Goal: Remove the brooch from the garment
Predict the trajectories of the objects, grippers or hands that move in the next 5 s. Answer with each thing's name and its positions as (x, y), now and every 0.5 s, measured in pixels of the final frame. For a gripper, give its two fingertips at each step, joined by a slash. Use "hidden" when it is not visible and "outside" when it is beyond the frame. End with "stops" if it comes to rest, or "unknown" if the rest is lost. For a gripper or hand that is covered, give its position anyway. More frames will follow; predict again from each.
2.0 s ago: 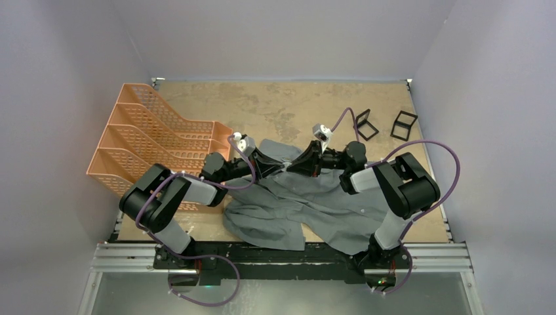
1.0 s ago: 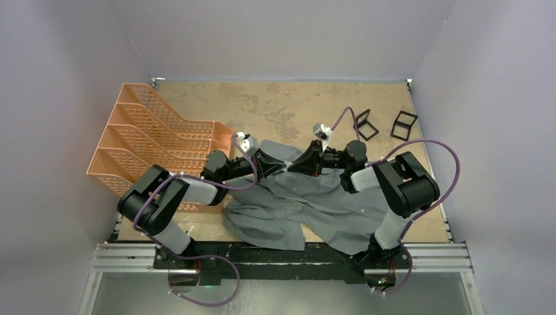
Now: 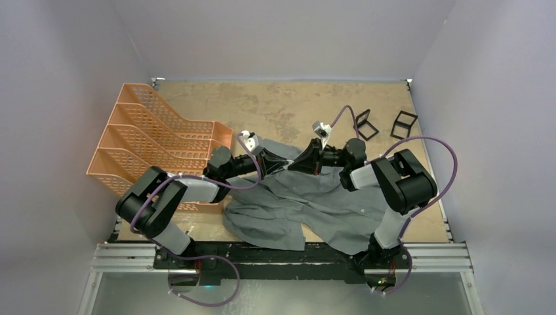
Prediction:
round silver brooch: (288, 164) (289, 166) (289, 167) (288, 170) (286, 170) (285, 162) (284, 155) (285, 152) (284, 149) (284, 147) (283, 144)
robot's left gripper: (289, 162)/(289, 163) (290, 164)/(290, 165) (289, 167)/(289, 168) (288, 168)/(289, 169) (286, 168)/(286, 169) (282, 158)/(282, 159) (282, 153)/(282, 153) (283, 151)/(283, 151) (282, 149)/(282, 149) stops
robot's right gripper: (287, 166)/(287, 165) (288, 167)/(288, 161) (291, 167)/(291, 160) (291, 168)/(292, 160) (288, 169)/(289, 161) (288, 161)/(290, 154) (287, 156)/(288, 149) (286, 154)/(287, 149) (284, 152)/(284, 151) (282, 150)/(282, 148) (281, 148)/(281, 147)

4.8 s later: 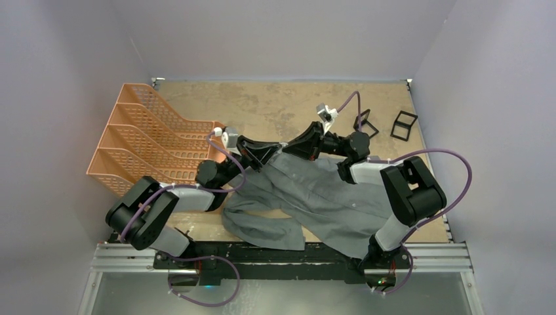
grey shirt: (308, 196) (309, 195) (309, 195) (310, 197) (310, 198) (311, 199) (312, 200) (313, 200) (313, 199) (316, 192) (317, 188)
robot's left gripper: (282, 145)/(282, 146) (283, 143)/(283, 144) (287, 146)/(288, 146) (284, 152)/(285, 152) (281, 153)/(282, 153) (276, 148)/(276, 149) (279, 157)/(279, 158) (270, 161)/(271, 162) (251, 149)/(252, 149) (245, 147)/(246, 147) (254, 149)/(255, 149)
robot's right gripper: (281, 148)/(281, 147) (280, 146)/(280, 146) (276, 154)/(275, 150) (283, 161)/(280, 150) (289, 160)/(289, 153) (291, 160)/(291, 152) (293, 156)/(297, 149) (294, 168)/(299, 163) (303, 168)/(313, 165) (324, 160)/(335, 162) (331, 132)/(343, 133)

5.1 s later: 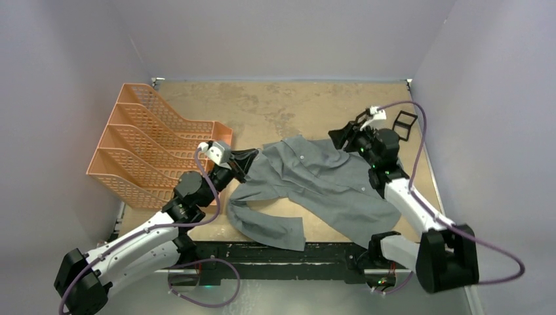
round silver brooch: hidden (273, 155) (280, 159) (281, 161) (281, 161) (281, 161) (281, 164) (286, 165) stops
robot's left gripper: (257, 149)/(257, 150) (271, 150)/(271, 151) (278, 153)/(278, 153) (280, 155)/(280, 156) (280, 155)/(280, 155) (278, 154)/(279, 157) (281, 162)/(281, 164) (283, 166)/(283, 168) stops
robot's right gripper: (329, 132)/(340, 131) (302, 159)/(309, 148) (295, 163)/(297, 150) (288, 159)/(289, 147) (285, 159)/(285, 156) (284, 159)/(284, 159) (284, 162)/(284, 162) (291, 163)/(291, 163) (293, 163)/(293, 163) (293, 163)/(293, 161) (296, 174)/(296, 162)

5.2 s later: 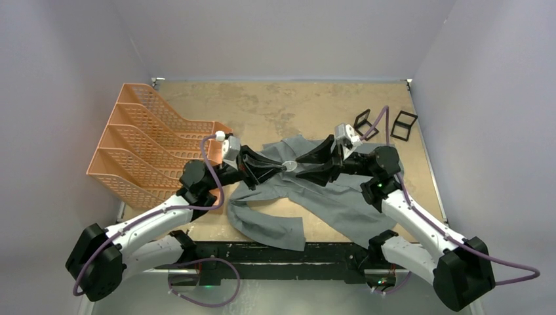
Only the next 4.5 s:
robot's left gripper: (286, 165)/(286, 166) (288, 170)/(288, 171) (290, 174)/(290, 175) stops
robot's right gripper: (296, 173)/(296, 160) (296, 173)/(295, 160) (296, 177)/(294, 164) (295, 179)/(293, 166) (295, 179)/(293, 167) stops

